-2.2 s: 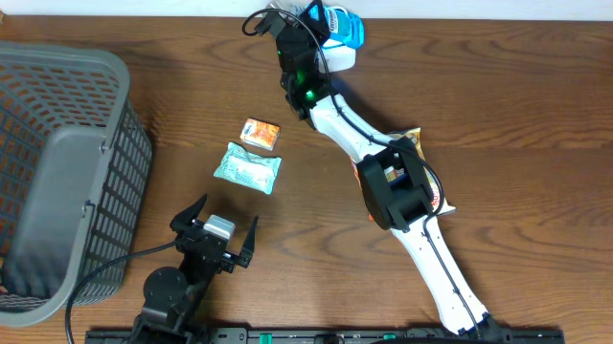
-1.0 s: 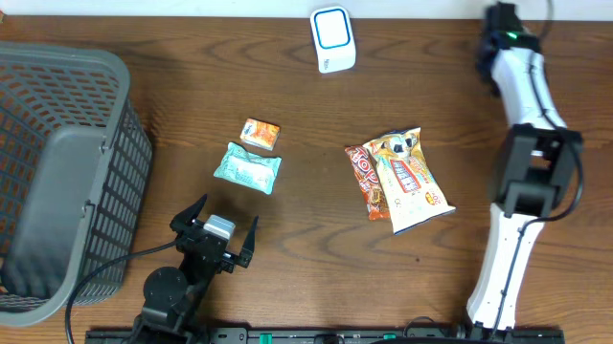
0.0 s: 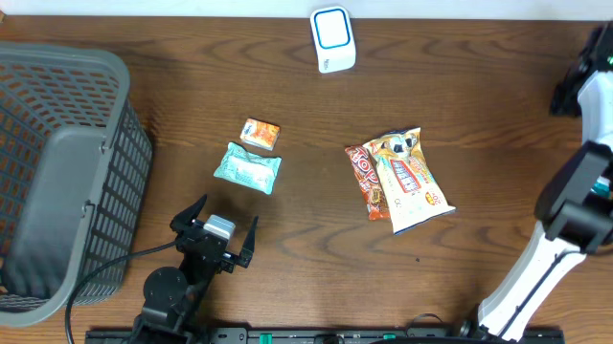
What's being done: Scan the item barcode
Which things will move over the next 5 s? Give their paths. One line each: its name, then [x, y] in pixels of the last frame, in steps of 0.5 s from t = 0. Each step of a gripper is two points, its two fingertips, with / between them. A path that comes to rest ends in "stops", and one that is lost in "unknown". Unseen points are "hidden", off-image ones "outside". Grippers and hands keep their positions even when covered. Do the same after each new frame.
pale yellow snack bag: [407, 179] [407, 179] [407, 179] [407, 179] [407, 179] [417, 181] [410, 184] [360, 181] [303, 177] [294, 184] [292, 182]
red-orange candy bar: [368, 182] [368, 182] [368, 182] [368, 182] [368, 182] [368, 182] [364, 181] [343, 174] [318, 168] [308, 172] [307, 172]
robot's right gripper: [573, 106]/outside [486, 17]/[550, 23] [367, 128]/[417, 120] [381, 157]/[424, 145] [378, 175]/[416, 164] [395, 182]/[421, 173] [409, 190]/[409, 190] [328, 185]/[328, 185] [306, 181]/[306, 181] [304, 192]/[304, 192] [303, 190]/[303, 190]

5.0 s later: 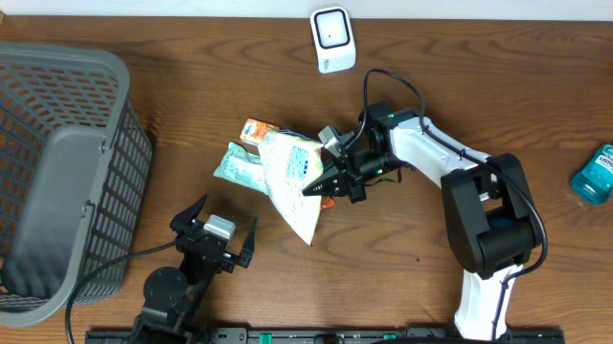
pale yellow snack bag: [292, 182] [310, 183] [319, 188] [321, 190] [321, 191] [324, 194] [328, 197] [329, 198] [329, 198] [332, 199] [342, 196]
robot's right gripper: [303, 190]/[303, 190] [320, 184]/[320, 184] [334, 189]/[334, 189] [325, 186]/[325, 186] [336, 196]/[335, 194] [350, 204]/[358, 192] [353, 182]/[371, 175] [364, 159]/[404, 178] [332, 172]/[377, 191] [311, 195]/[352, 211] [341, 201]/[342, 202]

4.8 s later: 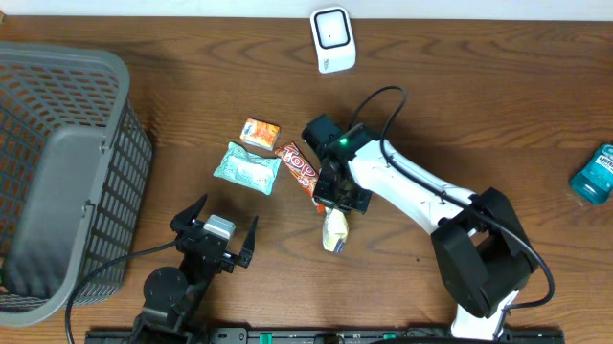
pale yellow snack bag: [336, 201] [350, 189] [356, 177] [359, 181] [363, 179] [370, 139] [366, 68] [341, 19] [332, 19] hidden hidden
robot's right gripper: [337, 207]/[338, 207] [342, 195]/[343, 195] [347, 182]/[348, 182] [348, 187]/[349, 187] [350, 194]/[351, 194] [377, 141]/[377, 140] [372, 59]/[373, 59] [338, 10]/[339, 10] [325, 10]/[326, 10] [338, 11]/[338, 10] [406, 27]/[407, 26]

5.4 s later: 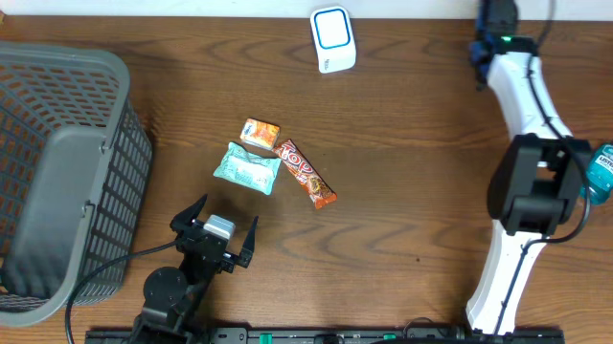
robot's right gripper: [517, 64]/[518, 64] [490, 86]/[537, 89] [471, 91]/[518, 92] [467, 90]/[514, 91] [453, 35]/[510, 38] [363, 56]/[417, 51] [348, 95]/[401, 90] [321, 126]/[368, 122] [282, 159]/[319, 136] [288, 178]/[322, 155] [286, 183]/[312, 164]

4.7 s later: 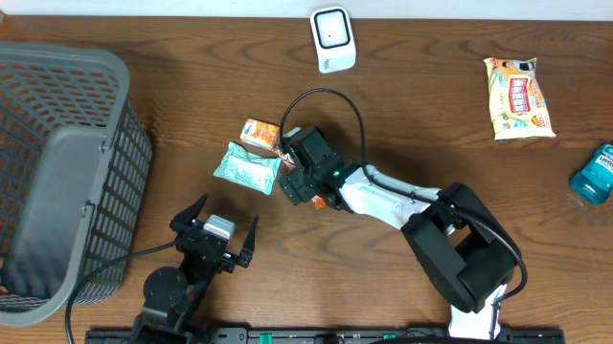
red-orange candy bar: [304, 174] [301, 175] [311, 175] [334, 174] [339, 178] [336, 182] [341, 181] [344, 181] [345, 183] [365, 164] [361, 118]
robot's right gripper: [285, 183]/[316, 161] [292, 178]/[306, 168] [304, 175]/[304, 175] [330, 160]/[330, 160] [329, 177]/[329, 177] [325, 181]/[325, 181] [339, 176]/[339, 176] [341, 182]/[341, 182] [341, 182]/[341, 182] [360, 165]/[360, 165] [357, 119]/[357, 119]

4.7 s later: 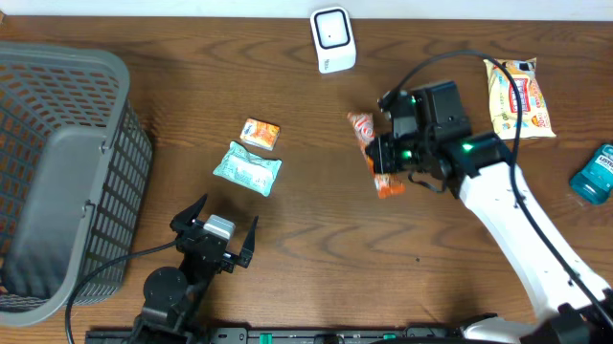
red-orange candy bar: [375, 155] [354, 99] [350, 82] [368, 77] [475, 119] [539, 137] [545, 157] stops
robot's right gripper: [367, 145]/[367, 145] [347, 94]/[347, 94] [336, 49]/[336, 49] [351, 75]/[351, 75] [476, 118]/[476, 118] [559, 131]/[559, 131] [552, 139]/[567, 149] [470, 115]/[482, 124] [334, 101]/[359, 109] [268, 116]/[288, 128] [264, 131]/[278, 144]

